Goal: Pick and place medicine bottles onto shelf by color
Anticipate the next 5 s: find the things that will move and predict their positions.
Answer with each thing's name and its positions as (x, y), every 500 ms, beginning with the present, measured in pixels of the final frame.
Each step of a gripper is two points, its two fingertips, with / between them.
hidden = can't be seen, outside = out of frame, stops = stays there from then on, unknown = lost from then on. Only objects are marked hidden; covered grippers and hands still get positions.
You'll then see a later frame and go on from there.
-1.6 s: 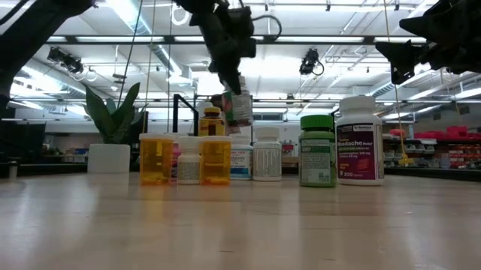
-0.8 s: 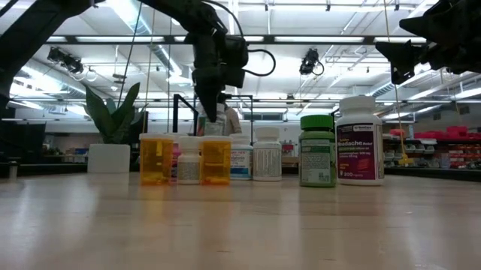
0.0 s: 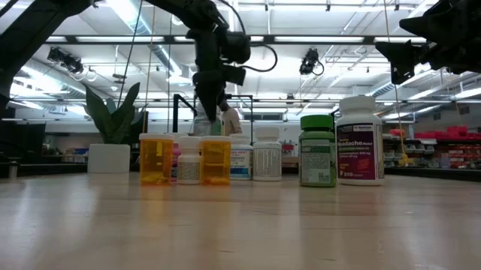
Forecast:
robot's left gripper: (216, 123)/(213, 121) (231, 98)/(230, 99) (224, 41)/(224, 38) (199, 15)/(199, 10) (170, 25)/(169, 20) (161, 36)/(159, 32) (154, 53)/(153, 51) (145, 69)/(145, 69) stops
robot's right gripper: (398, 26)/(375, 47) (398, 26)/(375, 47) (398, 26)/(375, 47) (398, 26)/(375, 47) (398, 26)/(375, 47) (398, 26)/(375, 47) (398, 26)/(375, 47) (398, 24)/(375, 45) (395, 13)/(373, 34) (387, 11)/(370, 35) (376, 10)/(364, 33)

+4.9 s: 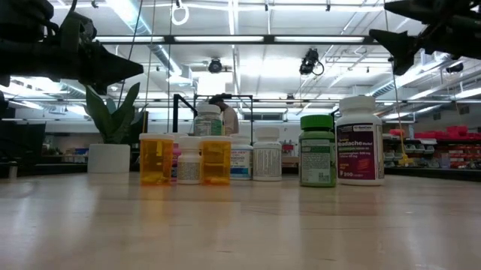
large white bottle with purple label: (360, 141) (360, 141) (360, 141) (360, 141) (360, 141) (360, 141) (360, 141) (358, 141) (351, 140) (350, 141) (331, 124)
robot's right gripper: (380, 10)/(367, 34) (361, 4)/(353, 27) (349, 2)/(344, 24) (332, 26)/(327, 47) (332, 60)/(330, 77) (357, 96)/(349, 109) (370, 120)/(360, 128) (367, 118)/(358, 126) (357, 113)/(352, 120) (357, 114)/(353, 121) (351, 104)/(349, 112)

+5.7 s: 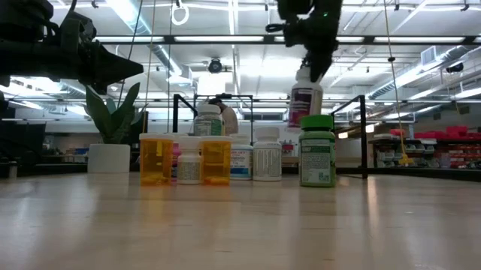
large white bottle with purple label: (305, 100) (293, 118) (299, 126) (308, 128) (313, 130) (318, 133) stops
robot's right gripper: (313, 81)/(313, 88) (293, 99)/(292, 104) (302, 109)/(301, 112) (311, 112)/(311, 115) (316, 113)/(317, 115) (323, 119)/(323, 121) (324, 119)/(325, 120) (324, 119)/(324, 119) (321, 107)/(322, 107) (295, 95)/(297, 95) (272, 83)/(278, 88)

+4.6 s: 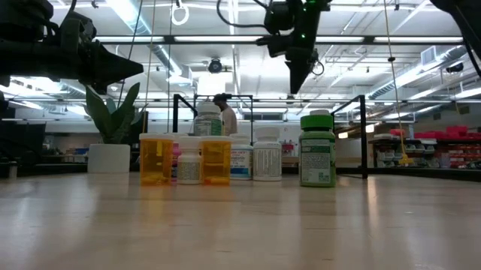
white bottle with black text: (267, 154) (267, 154) (267, 154) (267, 154) (267, 154) (267, 154) (267, 154) (268, 154) (268, 133) (250, 112) (246, 122)
robot's right gripper: (292, 93)/(294, 94) (267, 80)/(274, 86) (240, 72)/(250, 80) (239, 66)/(247, 80) (247, 73)/(254, 86) (255, 105)/(261, 111) (260, 134)/(266, 137) (265, 136)/(269, 139) (265, 114)/(268, 118) (248, 94)/(252, 97) (244, 109)/(250, 111)

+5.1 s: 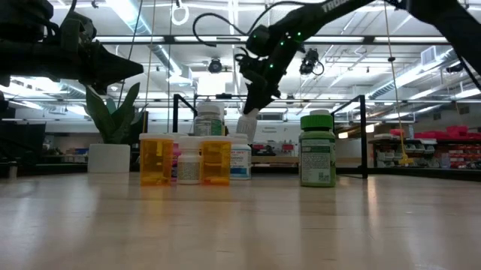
white bottle with black text: (247, 126) (241, 137) (242, 139) (242, 139) (242, 139) (242, 139) (242, 139) (242, 139) (242, 139) (242, 139) hidden
robot's right gripper: (243, 113)/(249, 115) (238, 124)/(244, 126) (239, 126)/(245, 128) (237, 119)/(244, 122) (240, 99)/(248, 104) (234, 82)/(242, 87) (225, 71)/(231, 78) (218, 81)/(223, 89) (209, 72)/(215, 81) (217, 108)/(221, 113) (229, 138)/(234, 138)

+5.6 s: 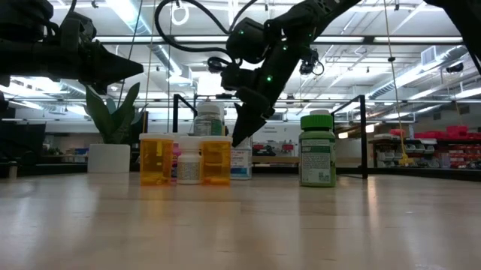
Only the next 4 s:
white bottle with blue label: (238, 157) (235, 140) (237, 110) (243, 121) (244, 133) (242, 135) stops
robot's right gripper: (233, 145)/(237, 144) (230, 125)/(234, 127) (233, 96)/(237, 100) (239, 108)/(245, 110) (238, 122)/(243, 124) (236, 120)/(242, 122) (235, 118)/(241, 121) (219, 85)/(225, 90) (206, 65)/(210, 74)

